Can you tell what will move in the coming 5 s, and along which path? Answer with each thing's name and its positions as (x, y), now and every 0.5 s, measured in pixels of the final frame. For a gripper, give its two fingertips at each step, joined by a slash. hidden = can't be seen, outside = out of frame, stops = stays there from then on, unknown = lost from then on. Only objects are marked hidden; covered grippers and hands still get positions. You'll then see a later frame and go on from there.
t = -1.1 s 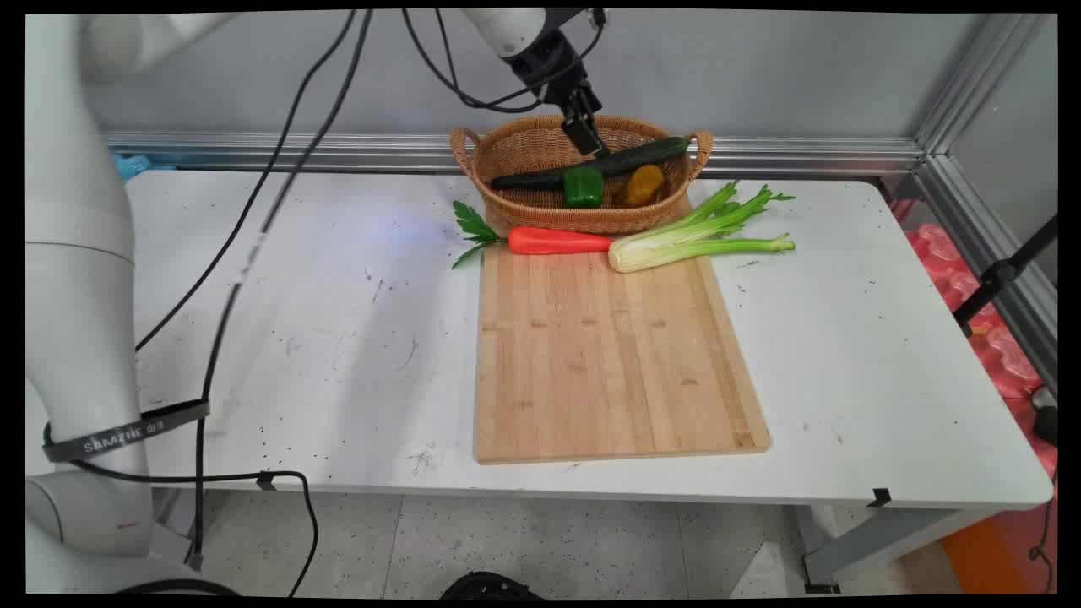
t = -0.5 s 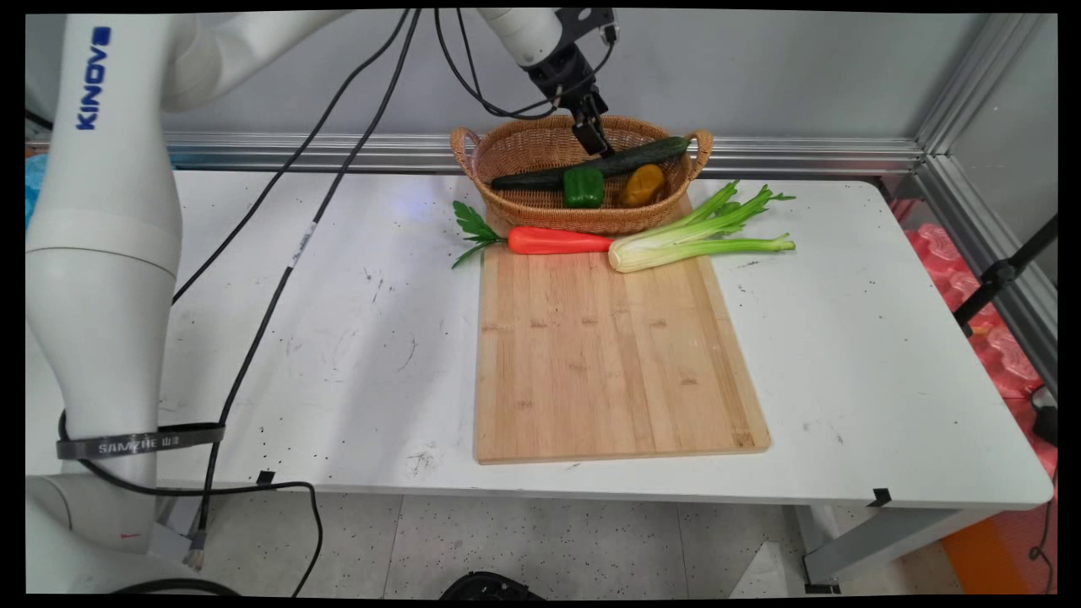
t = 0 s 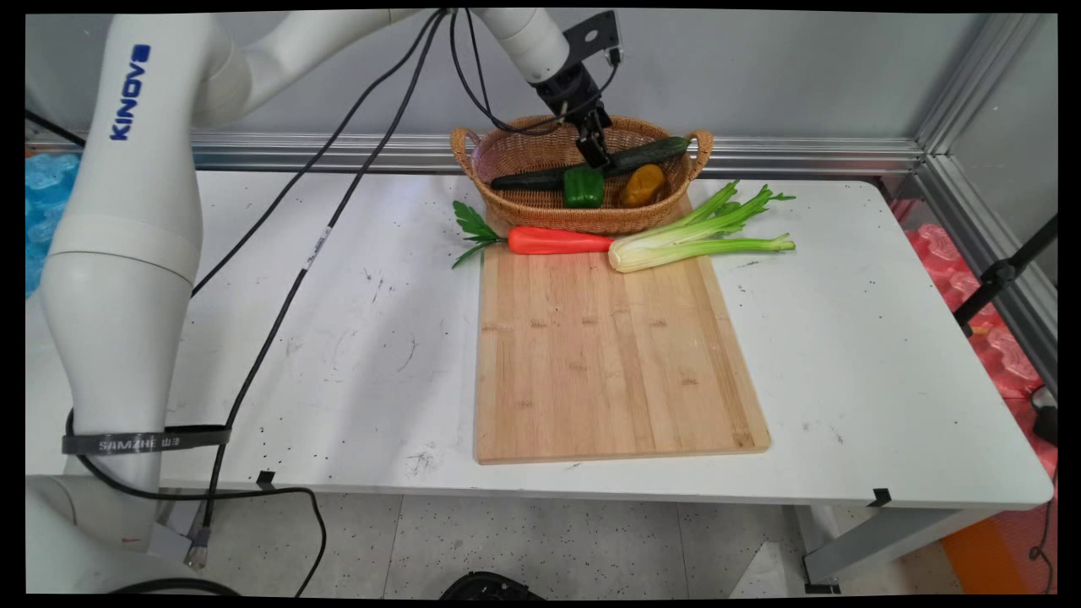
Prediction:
dark green cucumber: (595, 167) (595, 167) (595, 166) (598, 155) (608, 138) (625, 126) (627, 141) (606, 186) (590, 228) (591, 258) (601, 281)
black robot gripper: (600, 171)/(613, 164) (606, 177)/(619, 168) (609, 176)/(622, 168) (613, 166)/(625, 159) (623, 150)/(638, 144) (640, 138)/(657, 132) (649, 154)/(666, 149) (626, 200)/(645, 193) (610, 242)/(628, 235) (610, 275)/(628, 266) (617, 298)/(636, 289)

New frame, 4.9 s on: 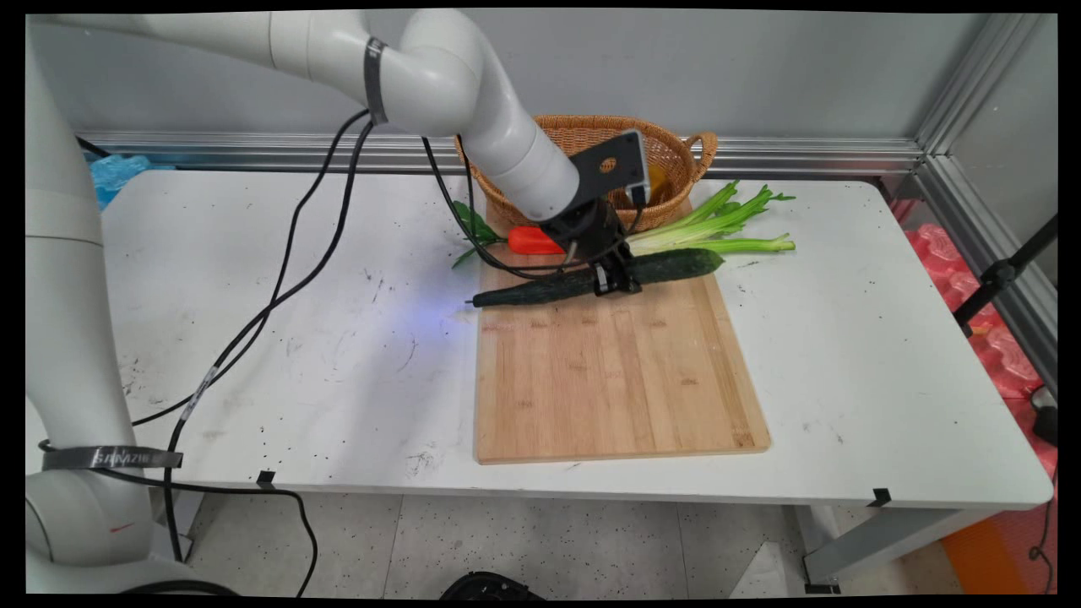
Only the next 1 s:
dark green cucumber: (600, 279) (607, 293) (611, 307)
black robot gripper: (616, 296)/(635, 287) (623, 313)/(640, 303) (623, 326)/(638, 314)

